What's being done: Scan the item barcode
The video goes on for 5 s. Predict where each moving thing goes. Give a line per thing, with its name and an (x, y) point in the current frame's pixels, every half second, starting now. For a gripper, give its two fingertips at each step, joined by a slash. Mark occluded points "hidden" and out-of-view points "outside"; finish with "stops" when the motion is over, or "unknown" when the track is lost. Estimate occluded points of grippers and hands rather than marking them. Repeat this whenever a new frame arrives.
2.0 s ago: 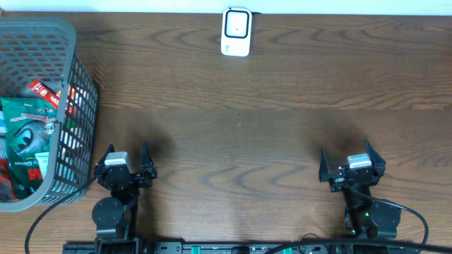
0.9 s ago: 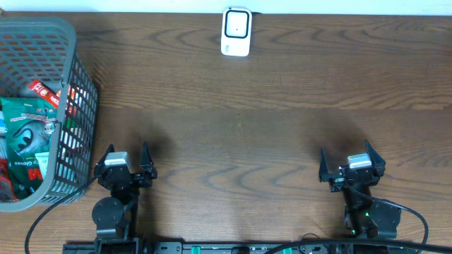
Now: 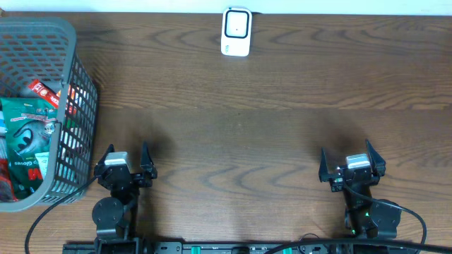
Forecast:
robot's left gripper: (119, 144)/(149, 143) (119, 144)/(149, 143) (119, 144)/(149, 143) (119, 144)/(149, 143) (118, 143)/(149, 143) (122, 141)/(152, 142) (111, 106)/(145, 107) (104, 71)/(141, 74) (33, 45)/(76, 36) outside/(23, 80) outside
robot's right gripper: (323, 149)/(363, 141) (316, 150)/(354, 140) (309, 154)/(345, 141) (309, 154)/(345, 141) (314, 147)/(351, 135) (311, 150)/(347, 140) (308, 159)/(343, 148) stops

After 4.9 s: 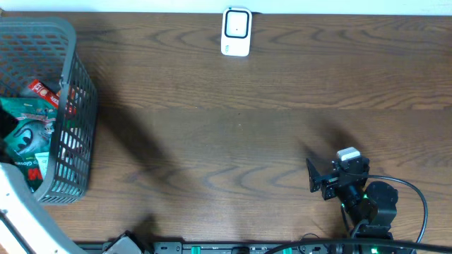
grey plastic basket: (41, 114) (41, 114) (41, 114) (40, 117) (38, 128) stops
packaged red dustpan and brush: hidden hidden (3, 176) (2, 178) (1, 189) (1, 189) (3, 168) (3, 164) hidden hidden hidden
green-lidded jar: (69, 134) (69, 134) (69, 134) (68, 137) (64, 151) stops
green gloves packet: (30, 147) (30, 147) (30, 147) (29, 149) (25, 160) (25, 160) (27, 153) (27, 152) (24, 158) stops
red coffee sachet: (52, 97) (52, 97) (52, 97) (51, 100) (49, 111) stops
robot's left gripper: outside outside/(3, 135) outside outside outside outside outside outside outside outside outside

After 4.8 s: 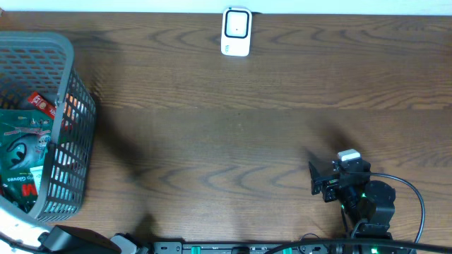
packaged red dustpan and brush: hidden hidden (1, 192) (2, 184) (3, 177) (2, 164) (2, 145) (7, 76) (80, 51) (151, 51) (176, 59)
robot's left gripper: outside outside outside outside outside outside outside outside (67, 62)/(71, 63) (145, 59)/(148, 59) (152, 66)/(155, 67)

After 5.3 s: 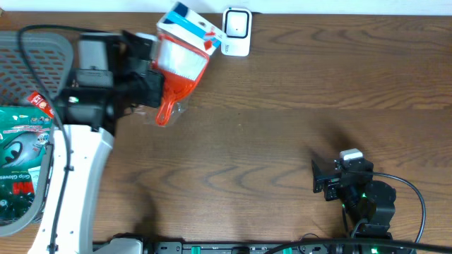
packaged red dustpan and brush: (180, 65) (194, 76) (204, 87) (214, 97) (219, 107) (215, 114) (212, 121) stops
robot's left gripper: (165, 74)/(169, 75) (172, 78)/(176, 80) (187, 91)/(191, 93) (208, 128)/(212, 129) (194, 111)/(197, 112) (204, 120)/(207, 121) (182, 123)/(203, 126) (161, 78)/(190, 84) outside/(45, 41) (8, 107)/(42, 95) (40, 133)/(69, 123)

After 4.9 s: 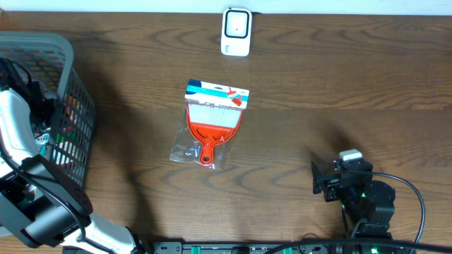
robot's left gripper: (39, 132)/(68, 121) (48, 140)/(76, 129) (53, 141)/(81, 131) (61, 147)/(87, 138) (66, 144)/(86, 137) (64, 137)/(84, 130) (61, 131)/(81, 123) (57, 131)/(79, 124) (61, 141)/(86, 132) (69, 142)/(88, 134) (69, 135)/(88, 126)

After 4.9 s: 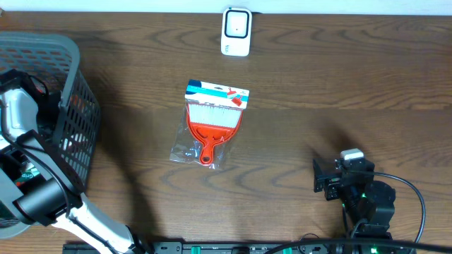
green-lidded jar: hidden hidden hidden hidden (16, 72) (70, 50) (116, 36) (129, 35) (141, 76) (148, 79) (154, 81)
robot's left gripper: (70, 137)/(89, 128) (62, 128)/(82, 119) (38, 107)/(61, 98) (14, 92)/(43, 83) (4, 76)/(38, 68) (63, 38)/(96, 41) (116, 29)/(147, 34) (115, 38)/(144, 39) (130, 81)/(154, 79) (138, 89)/(160, 87) (143, 87)/(164, 85)

